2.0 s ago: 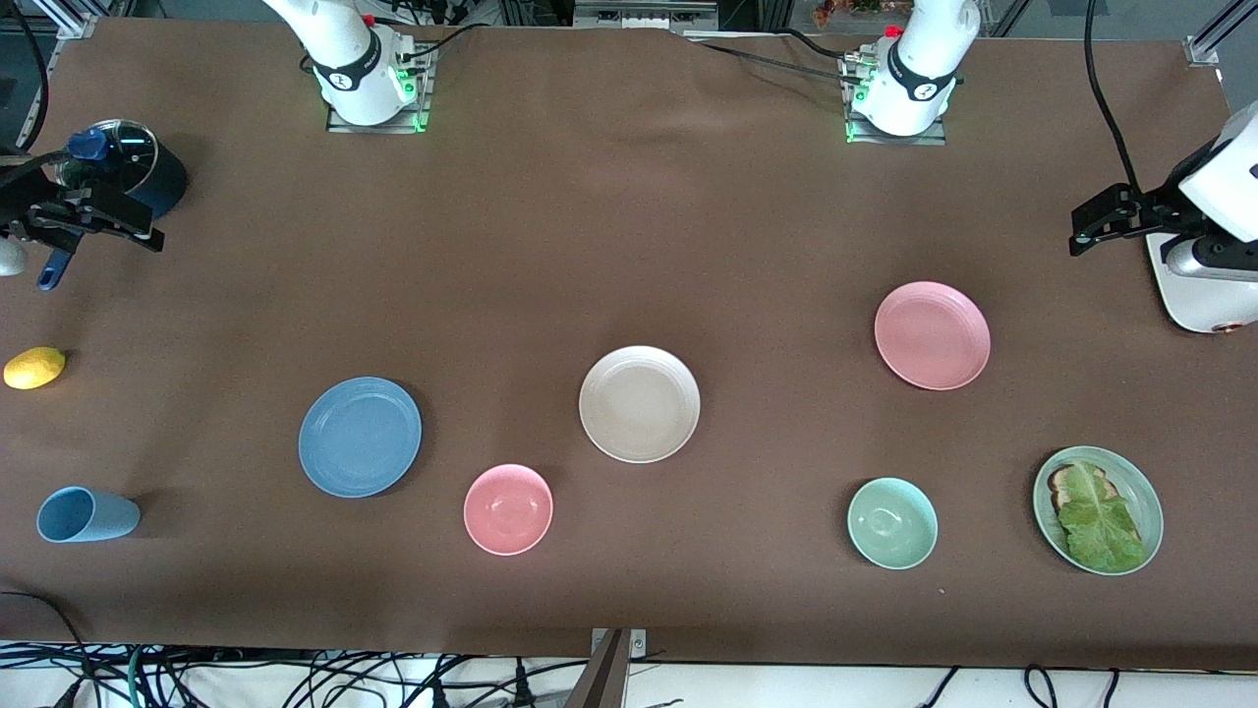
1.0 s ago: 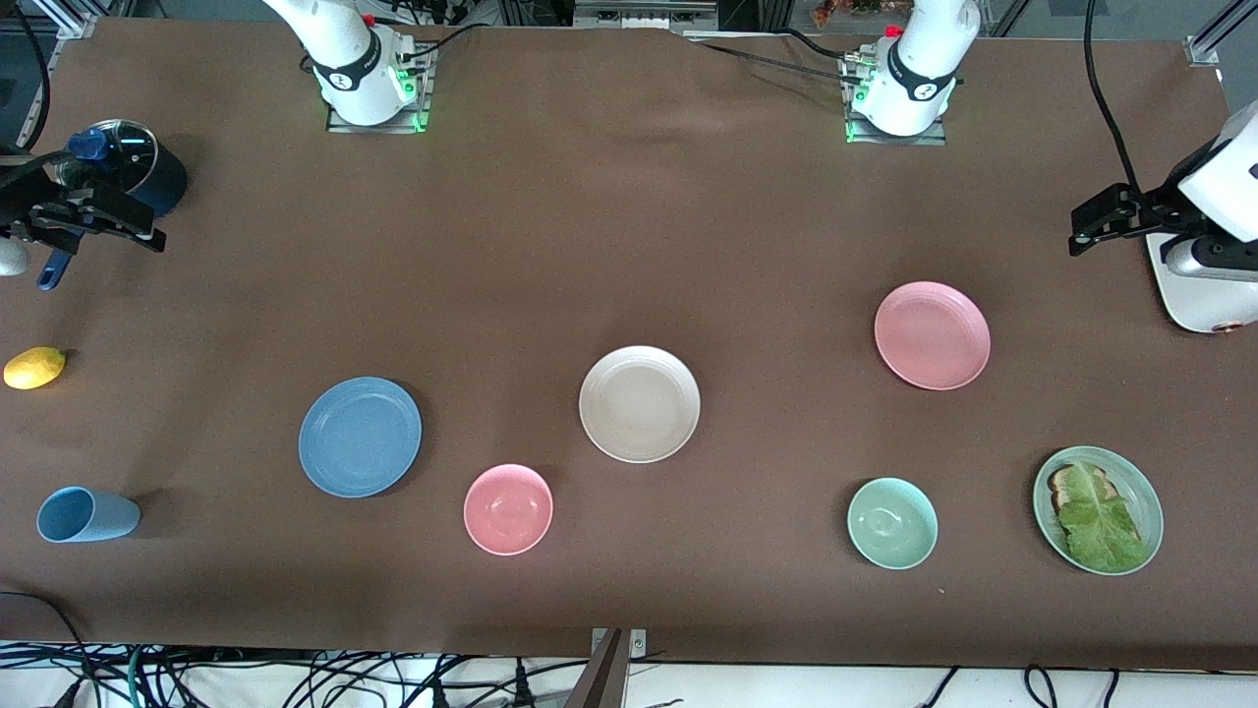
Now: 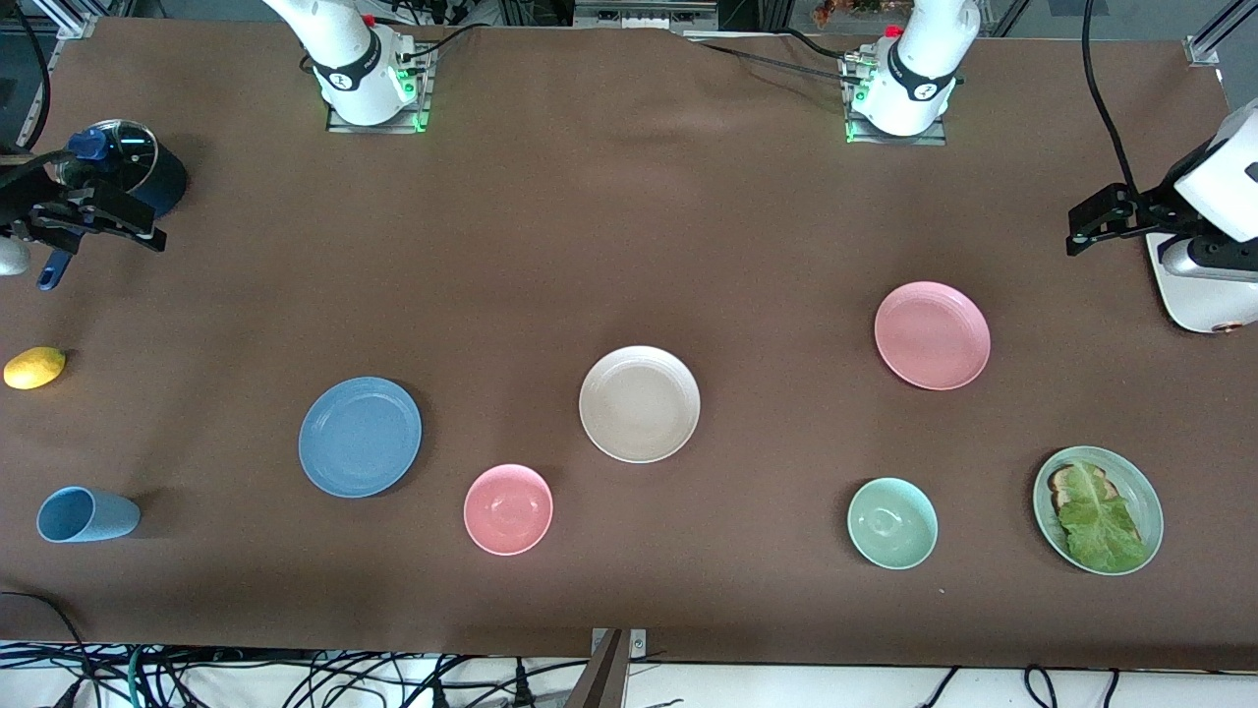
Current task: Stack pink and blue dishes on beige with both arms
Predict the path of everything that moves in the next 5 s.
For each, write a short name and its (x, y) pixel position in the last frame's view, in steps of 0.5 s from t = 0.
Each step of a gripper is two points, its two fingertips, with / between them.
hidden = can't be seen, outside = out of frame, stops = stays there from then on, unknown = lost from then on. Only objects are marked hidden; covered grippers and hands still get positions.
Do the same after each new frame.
robot's left gripper: (1071, 247)/(1156, 254) (1071, 247)/(1156, 254) (1066, 247)/(1151, 255) (1066, 247)/(1151, 255) (1066, 247)/(1151, 255) (1066, 247)/(1150, 255) (1058, 246)/(1143, 255) (1058, 246)/(1142, 255) (1065, 251)/(1148, 258) (1016, 308)/(1084, 314) (987, 332)/(1046, 338)

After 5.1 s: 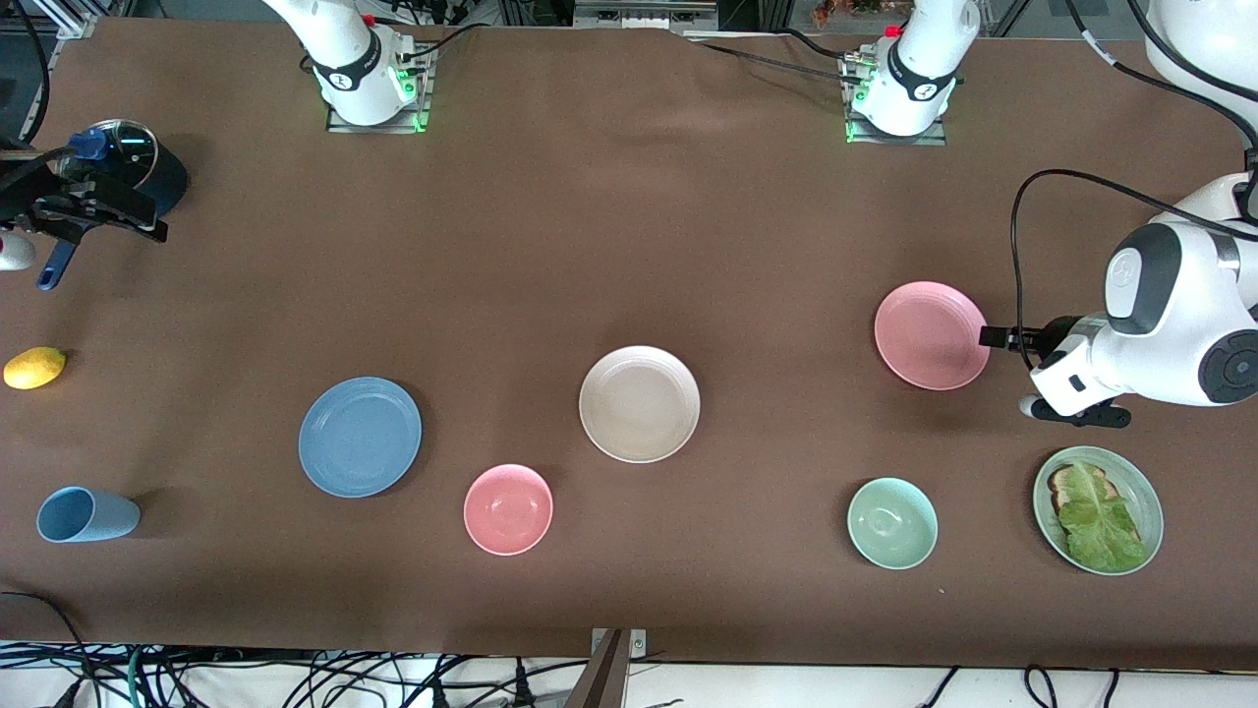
pink plate: (932, 334) (932, 334) (932, 334) (932, 334) (932, 334) (912, 332) (879, 343) (791, 360) (701, 378) (647, 399) (640, 403)
robot's left gripper: (985, 335)/(1043, 342) (979, 331)/(1032, 340) (969, 320)/(1018, 330) (968, 315)/(1015, 323) (960, 323)/(996, 328) (965, 337)/(968, 338) (946, 343)/(948, 343) (849, 346)/(852, 346) (753, 361)/(755, 361) (698, 377)/(700, 376) (691, 383)/(699, 381)
robot's right gripper: (83, 237)/(161, 235) (83, 237)/(161, 235) (84, 237)/(162, 235) (84, 237)/(162, 235) (83, 237)/(161, 235) (83, 239)/(161, 237) (83, 240)/(161, 238) (91, 250)/(168, 248) (127, 282)/(198, 280) (179, 338)/(243, 337) (222, 378)/(278, 374)

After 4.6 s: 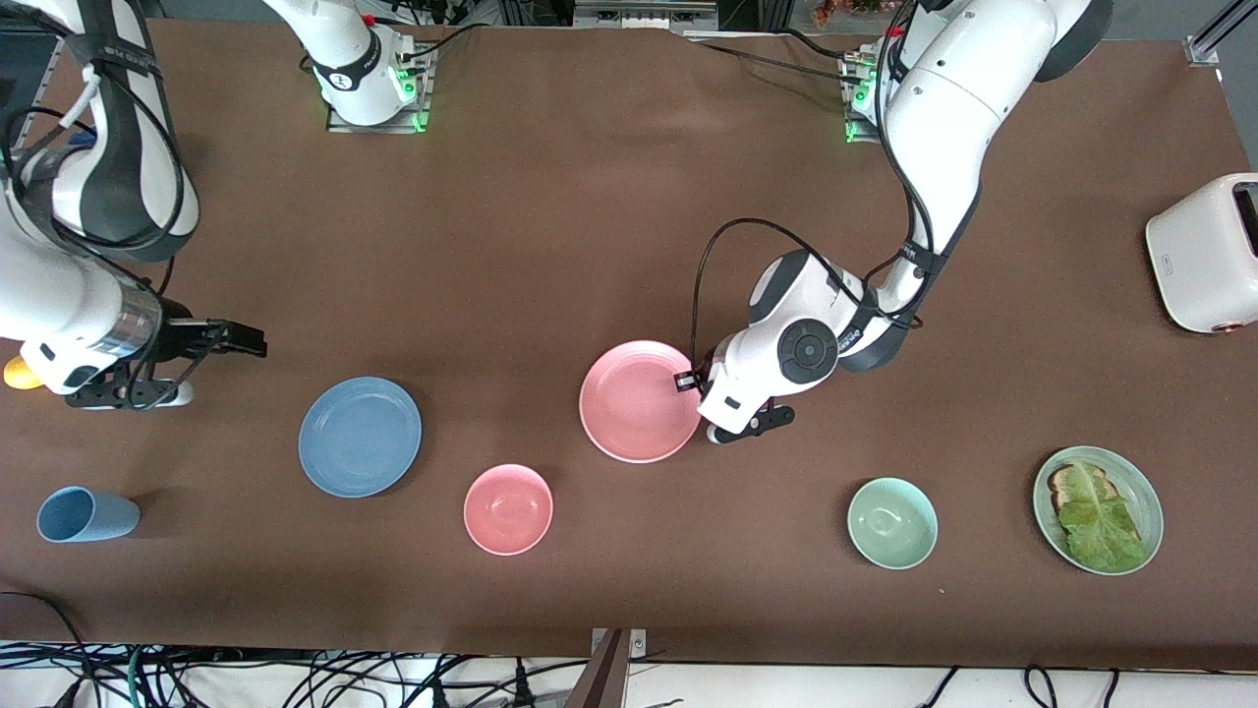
blue plate: (360, 437) (360, 437) (360, 437) (360, 437) (360, 437) (361, 431) (363, 422) (379, 402) (452, 385) (572, 392) (621, 408)
robot's left gripper: (693, 378)/(695, 377) (689, 388)/(706, 383) (718, 405)/(768, 388) (795, 395)/(848, 384) (893, 387)/(948, 382) (965, 364)/(1027, 360) (1032, 314)/(1104, 304) (1063, 254)/(1143, 249) (1024, 246)/(1104, 253) (1045, 253)/(1125, 258) (1049, 239)/(1128, 243)
robot's right gripper: (196, 351)/(258, 349) (235, 386)/(289, 383) (253, 396)/(304, 393) (266, 419)/(311, 417) (278, 429)/(313, 428) (295, 428)/(319, 426) (304, 429)/(307, 429) (306, 401)/(309, 401) (386, 376)/(388, 376) (517, 375)/(520, 376) (562, 386)/(564, 387)

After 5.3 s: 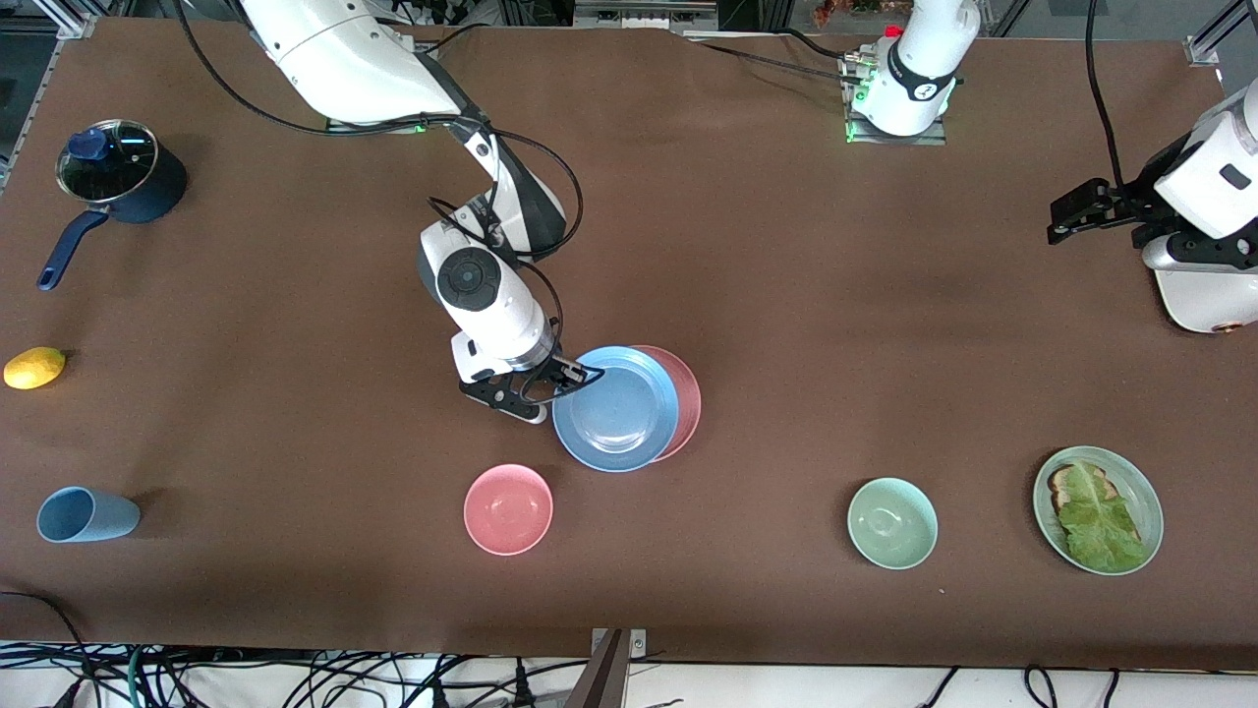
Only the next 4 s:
blue plate: (615, 409) (628, 402) (638, 392) stops
robot's right gripper: (558, 385)/(561, 386) (572, 376)/(574, 377) (584, 366)/(586, 367) (579, 365)/(592, 371) (559, 373)/(589, 386) (416, 359)/(473, 375) (208, 277)/(279, 280) (164, 250)/(240, 248) (155, 249)/(232, 248)

